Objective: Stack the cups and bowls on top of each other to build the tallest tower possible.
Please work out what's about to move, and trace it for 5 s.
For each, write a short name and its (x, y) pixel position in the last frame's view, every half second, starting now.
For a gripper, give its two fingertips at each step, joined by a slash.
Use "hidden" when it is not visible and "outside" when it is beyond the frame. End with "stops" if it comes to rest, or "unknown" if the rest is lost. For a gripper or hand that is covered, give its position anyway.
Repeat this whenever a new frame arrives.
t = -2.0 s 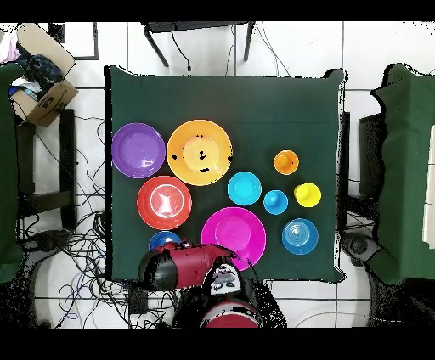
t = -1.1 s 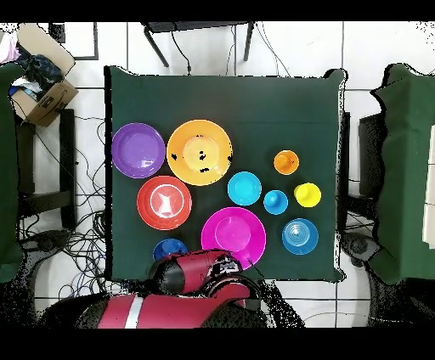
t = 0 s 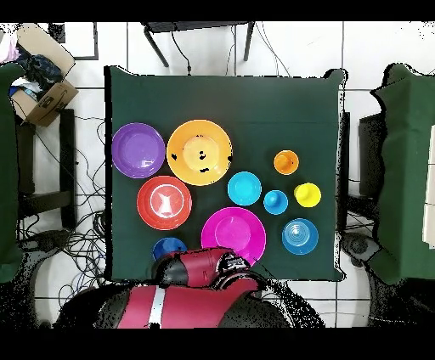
dark blue cup: (170, 255) (166, 247) (164, 247) (162, 248) (158, 256) (155, 254) (151, 245) (150, 231) (152, 209) (168, 187) (188, 174)
gripper: (176, 260)/(188, 255) (170, 251)/(182, 247) (167, 252)/(178, 247) (165, 252)/(176, 248) (168, 249)/(169, 249) (167, 247)/(167, 247) (166, 238)/(166, 238) (167, 229)/(167, 229) (168, 204)/(168, 204) (182, 183)/(182, 183) (203, 171)/(203, 171)

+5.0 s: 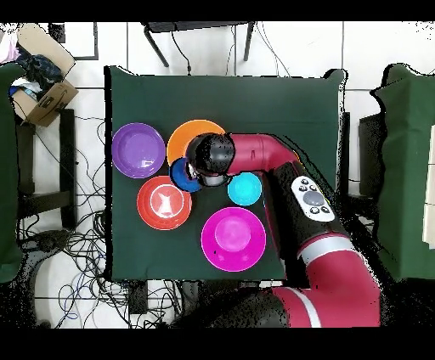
dark blue cup: (188, 174) (194, 160) (192, 160) (196, 163) (199, 160) (200, 156) stops
gripper: (202, 171)/(202, 171) (208, 157)/(208, 157) (204, 157)/(204, 157) (208, 159)/(208, 159) (209, 157)/(212, 156) (201, 154)/(213, 151) (202, 147)/(214, 143) (206, 137)/(219, 132) (222, 139)/(235, 134) (243, 155)/(256, 149) (244, 177)/(257, 171)

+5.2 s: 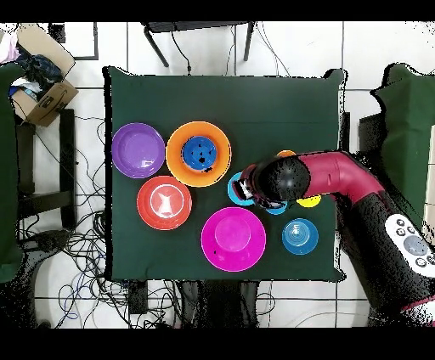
large pink bowl: (233, 239) (233, 239) (233, 239) (233, 239) (233, 239) (233, 239) (233, 239) (233, 239) (233, 239) (214, 234) (215, 235)
wide turquoise cup: (245, 188) (245, 188) (245, 188) (245, 188) (245, 188) (245, 188) (245, 188) (245, 188) (244, 189) (240, 196) hidden
gripper: (241, 186)/(253, 180) (236, 193)/(249, 186) (242, 194)/(254, 187) (244, 195)/(256, 187) (238, 202)/(248, 194) (232, 208)/(241, 200) (230, 209)/(239, 201) (230, 209)/(239, 201) (228, 211)/(237, 203) (226, 212)/(229, 209) (227, 210)/(228, 209)

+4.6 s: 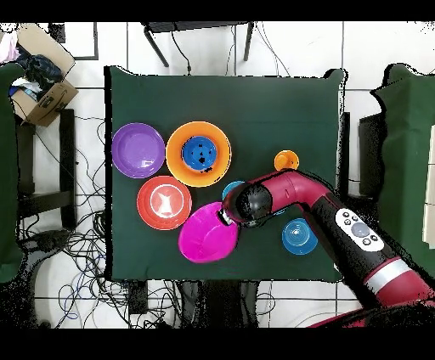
large pink bowl: (209, 232) (217, 236) (220, 229) (205, 222) (187, 226) (174, 224) (170, 212) (176, 196) (187, 185) (188, 174) (183, 165)
wide turquoise cup: (239, 198) hidden hidden hidden (247, 194) stops
gripper: (227, 211)/(227, 211) (228, 209)/(229, 208) (232, 203)/(232, 203) (221, 195)/(221, 195) (204, 197)/(204, 197) (188, 193)/(188, 193) (182, 182)/(182, 182) (190, 165)/(190, 165) (199, 156)/(199, 156) (202, 145)/(202, 145) (195, 138)/(195, 138)

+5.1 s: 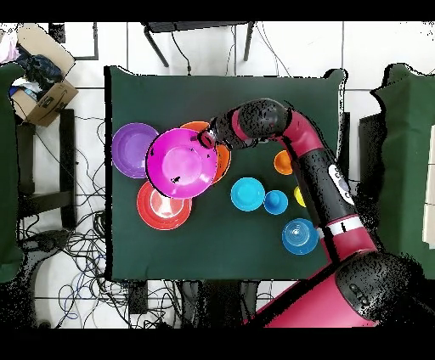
large pink bowl: (181, 163) (184, 158) (190, 156) (193, 155) (194, 154) (194, 152) (194, 150) (195, 151) (198, 156) (203, 164) (196, 167)
gripper: (193, 136)/(193, 136) (194, 130)/(194, 130) (197, 127)/(197, 127) (201, 126)/(201, 126) (208, 128)/(208, 128) (213, 130)/(213, 130) (215, 131)/(215, 131) (216, 132)/(216, 132) (221, 139)/(221, 139) (223, 144)/(223, 144) (218, 151)/(218, 151)

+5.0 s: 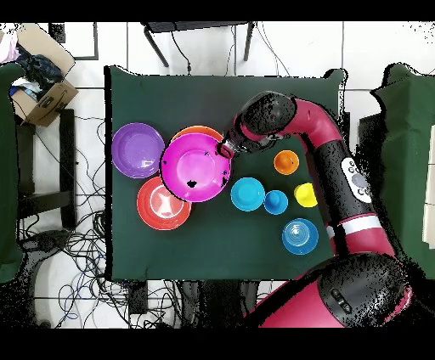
gripper: (218, 151)/(218, 151) (215, 156)/(215, 156) (215, 156)/(215, 156) (214, 156)/(214, 156) (213, 153)/(213, 153) (212, 148)/(212, 148) (213, 145)/(213, 145) (214, 143)/(214, 143) (213, 146)/(213, 146) (208, 153)/(213, 146) (203, 157)/(210, 147)

